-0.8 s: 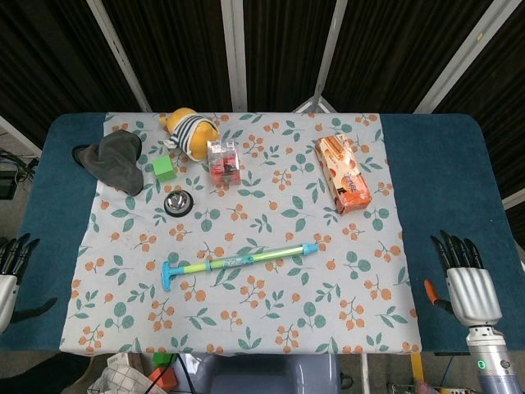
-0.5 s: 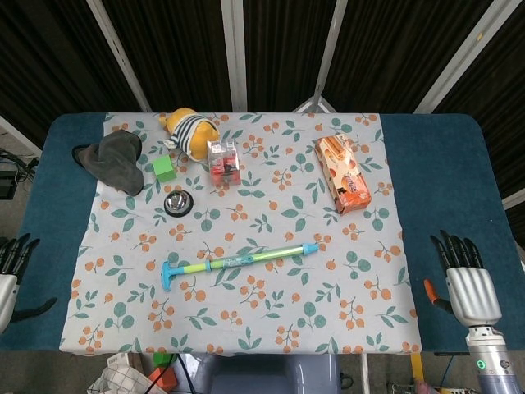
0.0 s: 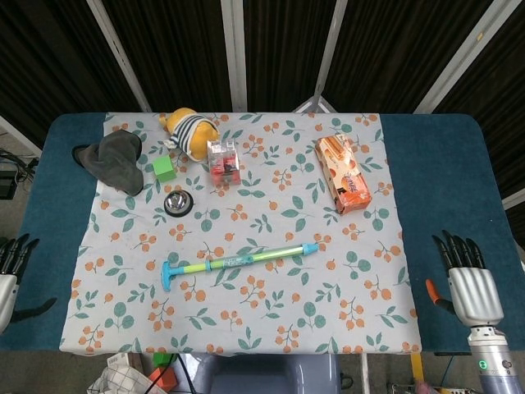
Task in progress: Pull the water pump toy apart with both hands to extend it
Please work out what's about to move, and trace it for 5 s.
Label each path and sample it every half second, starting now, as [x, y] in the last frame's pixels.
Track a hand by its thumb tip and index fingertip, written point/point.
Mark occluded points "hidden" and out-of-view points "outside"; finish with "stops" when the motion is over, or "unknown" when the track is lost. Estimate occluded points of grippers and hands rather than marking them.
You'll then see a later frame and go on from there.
green and blue water pump toy: [240, 262] [240, 262] [240, 262] [240, 262] [240, 262] [240, 254] [250, 263] stops
left robot hand: [56, 300]/[38, 240] [75, 293]/[65, 247] [136, 278]/[135, 249] [178, 278]/[178, 254] [185, 278]/[185, 256] [187, 277]/[188, 257] [194, 274]/[199, 254] [194, 270]/[199, 251] stops
right robot hand: [428, 280]/[433, 236] [426, 282]/[431, 237] [425, 282]/[430, 237] [425, 282]/[430, 237] [425, 282]/[431, 237] [425, 282]/[431, 237] [420, 282]/[424, 237] [381, 275]/[380, 231] [338, 280]/[332, 242] [316, 278]/[311, 248] [311, 275]/[307, 252]

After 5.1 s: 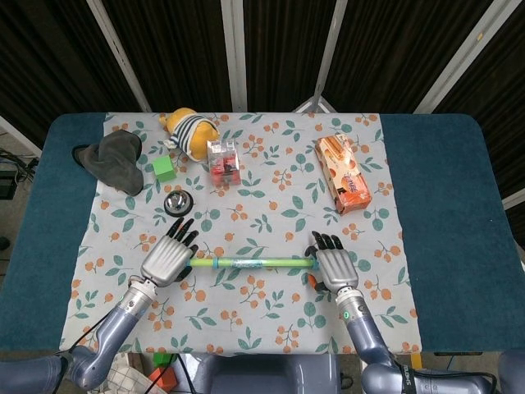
green and blue water pump toy: [249, 263] [249, 263] [249, 265] [251, 264] [260, 263] [269, 261] [277, 258] [283, 256] [287, 254] [288, 254] [295, 245]
left robot hand: [191, 268]/[197, 248] [191, 268]/[197, 248] [191, 268]/[197, 248] [192, 268]/[198, 248] [193, 270]/[199, 250] [192, 269]/[198, 249] [190, 268]/[195, 248] [186, 268]/[191, 248] [182, 268]/[187, 247] [179, 268]/[184, 247] [171, 277]/[189, 232]
right robot hand: [310, 275]/[307, 253] [313, 273]/[311, 254] [313, 273]/[312, 257] [317, 271]/[315, 256] [333, 267]/[332, 251] [354, 264]/[352, 249] [373, 261]/[371, 246] [388, 257]/[388, 242] [399, 254]/[399, 239] [403, 254]/[404, 238] [405, 259]/[412, 216]

